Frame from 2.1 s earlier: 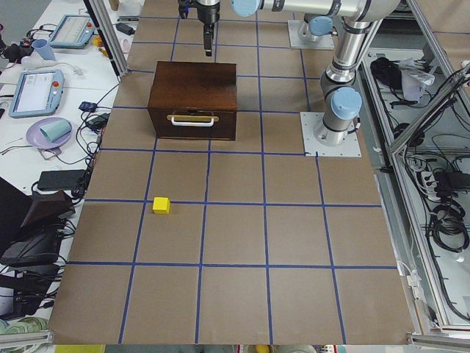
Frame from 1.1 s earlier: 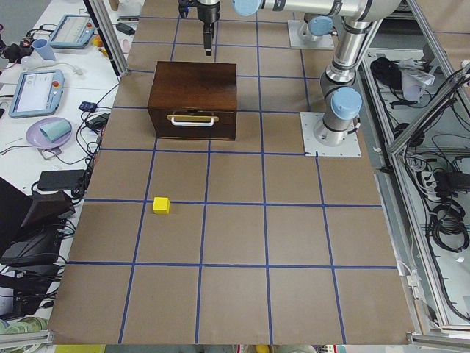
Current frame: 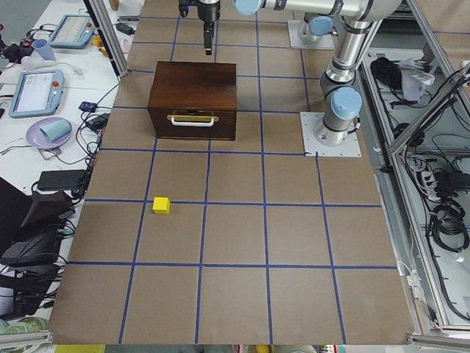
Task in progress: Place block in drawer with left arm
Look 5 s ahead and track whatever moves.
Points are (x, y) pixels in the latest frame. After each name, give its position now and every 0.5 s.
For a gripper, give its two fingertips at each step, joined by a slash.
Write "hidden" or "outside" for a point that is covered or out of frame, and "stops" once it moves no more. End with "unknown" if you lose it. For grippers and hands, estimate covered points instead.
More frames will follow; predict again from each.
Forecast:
robot's left gripper: (209, 55)/(210, 40) (208, 57)/(209, 41) (207, 72)/(207, 56) (197, 96)/(199, 79) (194, 117)/(196, 99) (191, 129)/(194, 110) (189, 134)/(191, 113) (189, 137)/(190, 116) (189, 139)/(190, 118) (190, 142)/(190, 121) (190, 144)/(190, 123)

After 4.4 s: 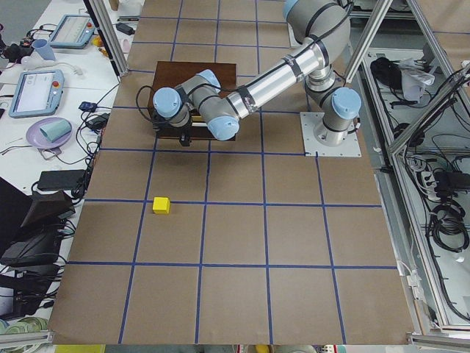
wooden drawer with white handle: (193, 106) (193, 106) (193, 106) (193, 106) (193, 108) (193, 113) (192, 117) (192, 122) (192, 126) (192, 128) (192, 130)
robot's left gripper: (189, 141)/(190, 120) (190, 143)/(190, 123) (192, 144)/(192, 124) (192, 144)/(192, 125) (191, 146)/(192, 127) (192, 151)/(192, 132) (193, 159)/(194, 140) (193, 163)/(193, 144) (192, 168)/(193, 149) (193, 173)/(194, 154) (193, 173)/(194, 153)

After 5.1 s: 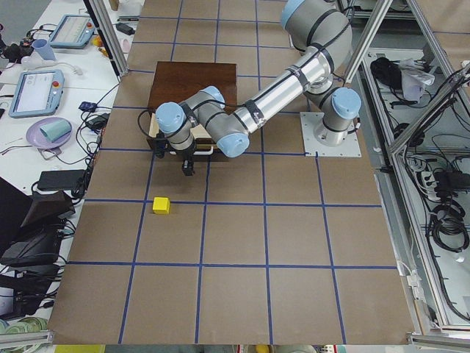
robot's left gripper: (193, 172)/(194, 153) (192, 169)/(193, 148) (190, 173)/(190, 151) (182, 183)/(183, 161) (166, 197)/(169, 174) (155, 208)/(160, 186) (153, 212)/(157, 190) (154, 214)/(158, 192) (156, 215)/(160, 194) (158, 217)/(162, 196) (160, 215)/(163, 198)

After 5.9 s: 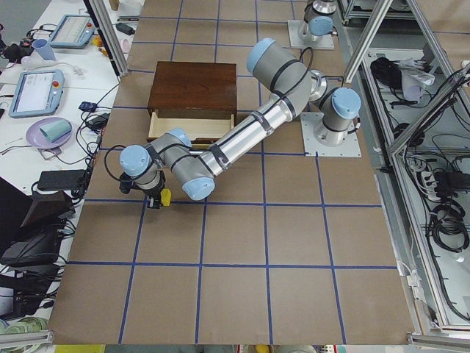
yellow block: (163, 197) (169, 176) (179, 150) (186, 133) (191, 125) (194, 124) (194, 127) stops
robot's left gripper: (161, 204)/(164, 192) (167, 185)/(169, 172) (177, 160)/(179, 147) (184, 137)/(186, 125) (192, 128)/(192, 117) (194, 134)/(194, 124) (193, 137)/(193, 122) (192, 134)/(193, 116) (201, 120)/(201, 101) (214, 101)/(214, 83) (224, 83)/(224, 65)

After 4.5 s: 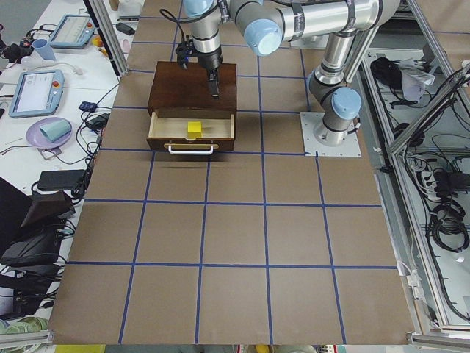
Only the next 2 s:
robot's left gripper: (216, 100)/(215, 81) (224, 82)/(224, 64) (224, 68)/(224, 52) (223, 59)/(223, 44) (219, 59)/(219, 44)

